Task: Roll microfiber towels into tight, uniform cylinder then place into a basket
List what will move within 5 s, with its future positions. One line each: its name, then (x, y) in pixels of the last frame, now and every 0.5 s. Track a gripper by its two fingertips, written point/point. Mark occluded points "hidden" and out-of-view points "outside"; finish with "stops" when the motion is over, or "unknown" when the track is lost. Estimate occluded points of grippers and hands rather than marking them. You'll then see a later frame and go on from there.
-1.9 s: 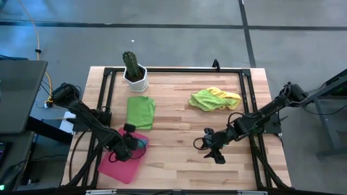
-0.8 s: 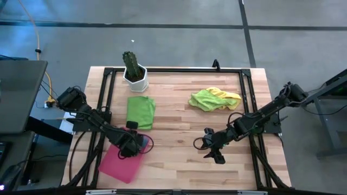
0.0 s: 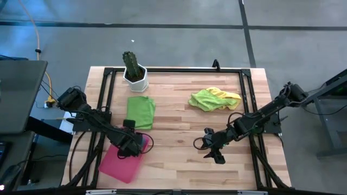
rolled teal towel: (134, 139) (134, 139) (134, 139) (135, 140) (134, 139) (134, 139) hidden hidden hidden (126, 136) (126, 136)
robot's left gripper: (131, 134)/(130, 140) (134, 136)/(134, 142) (133, 134)/(133, 140) (135, 137)/(135, 143) (134, 134)/(133, 142) (134, 132)/(133, 142) (154, 129)/(156, 140) (154, 142)/(156, 153) (148, 136)/(151, 145) (151, 123)/(155, 132) (148, 109)/(155, 115)
robot's right gripper: (204, 157)/(201, 149) (213, 165)/(209, 158) (209, 165)/(204, 156) stops

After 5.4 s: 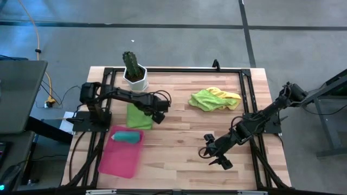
green microfiber towel: (140, 113) (148, 118) (161, 125) (162, 125) (162, 124) (162, 124) (162, 124) (162, 124) (164, 130) (167, 136) (166, 137)
robot's left gripper: (147, 111)/(154, 116) (156, 119)/(162, 125) (177, 135)/(181, 143) (168, 141)/(170, 150) (163, 134)/(162, 142) (162, 135)/(162, 142) (164, 136)/(164, 143) (164, 138)/(164, 141) (165, 145)/(165, 146) (165, 153)/(165, 155) (165, 153)/(164, 158)

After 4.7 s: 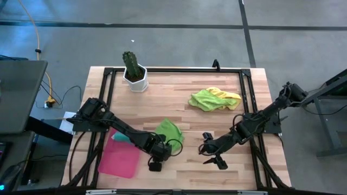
green microfiber towel: (166, 136) (166, 137) (166, 138) (166, 138) (166, 138) (166, 138) (166, 139) (166, 143) (166, 143) (168, 151) (169, 157)
robot's left gripper: (164, 155)/(164, 158) (165, 154)/(164, 158) (165, 153)/(164, 157) (164, 154)/(163, 158) (164, 152)/(163, 157) (164, 153)/(164, 156) (164, 157)/(164, 157) (164, 159)/(163, 162) (164, 160)/(163, 160) (167, 166)/(167, 166) (168, 166)/(168, 166)
robot's right gripper: (203, 164)/(199, 155) (203, 164)/(199, 155) (203, 164)/(199, 155) (203, 164)/(199, 155) (203, 164)/(199, 155) (203, 164)/(199, 155) (202, 164)/(199, 155) (202, 164)/(198, 155) (202, 164)/(199, 155) (196, 156)/(193, 147) (184, 161)/(180, 153)

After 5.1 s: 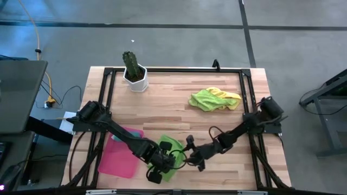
green microfiber towel: (169, 157) (169, 159) (169, 159) (170, 159) (175, 156) (180, 150) (179, 137) (179, 118) (180, 104) (180, 97) (177, 115)
robot's left gripper: (168, 166)/(168, 166) (169, 166)/(169, 166) (168, 166)/(168, 166) (167, 168)/(167, 168) (168, 154)/(168, 154) (170, 138)/(170, 138) (172, 128)/(172, 128) (172, 109)/(172, 109) (172, 103)/(172, 103) (170, 89)/(170, 90) (174, 123)/(174, 123)
robot's right gripper: (182, 160)/(179, 152) (180, 159)/(177, 151) (176, 154)/(174, 149) (176, 149)/(176, 149) (184, 141)/(184, 141) (189, 135)/(189, 135) (197, 126)/(197, 126) (195, 104)/(195, 104) (194, 98)/(194, 98) (192, 83)/(192, 83) (194, 113)/(194, 113)

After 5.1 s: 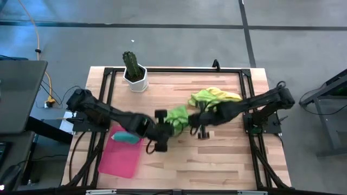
green microfiber towel: (177, 119) (173, 133) (174, 139) (173, 144) (173, 146) (173, 146) (175, 147) stops
robot's left gripper: (172, 130)/(172, 130) (171, 153)/(171, 153) (169, 164)/(169, 164) (167, 171)/(167, 172) (165, 169)/(164, 175) (164, 149)/(164, 154) (160, 139)/(161, 143) (165, 144)/(165, 149) (160, 165)/(160, 171) (164, 171)/(165, 176) (158, 165)/(158, 169)
robot's right gripper: (193, 121)/(193, 121) (188, 144)/(188, 144) (188, 155)/(188, 155) (191, 162)/(189, 157) (199, 159)/(196, 153) (187, 157)/(185, 151) (190, 162)/(189, 156) (191, 158)/(190, 151) (191, 152)/(189, 146) (192, 155)/(190, 149) (197, 145)/(196, 138)

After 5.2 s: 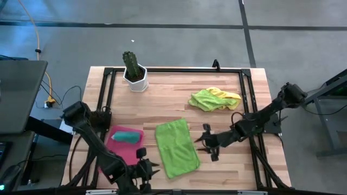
green microfiber towel: (177, 148) (177, 148) (177, 148) (177, 147) (178, 145) (180, 137) (179, 136) stops
robot's left gripper: (160, 165)/(161, 169) (169, 152)/(171, 156) (169, 157)/(170, 161) (168, 157)/(169, 162) (168, 148)/(168, 153) (169, 142)/(169, 146) (168, 141)/(168, 145) (166, 160)/(166, 165) (167, 159)/(167, 163) (168, 157)/(167, 161) (168, 156)/(167, 160)
robot's right gripper: (196, 150)/(194, 143) (189, 142)/(188, 136) (180, 134)/(179, 129) (180, 132)/(179, 126) (182, 131)/(182, 125) (183, 119)/(184, 114) (189, 125)/(189, 120) (194, 149)/(192, 143) (195, 156)/(193, 149) (197, 157)/(194, 151) (199, 155)/(196, 148)

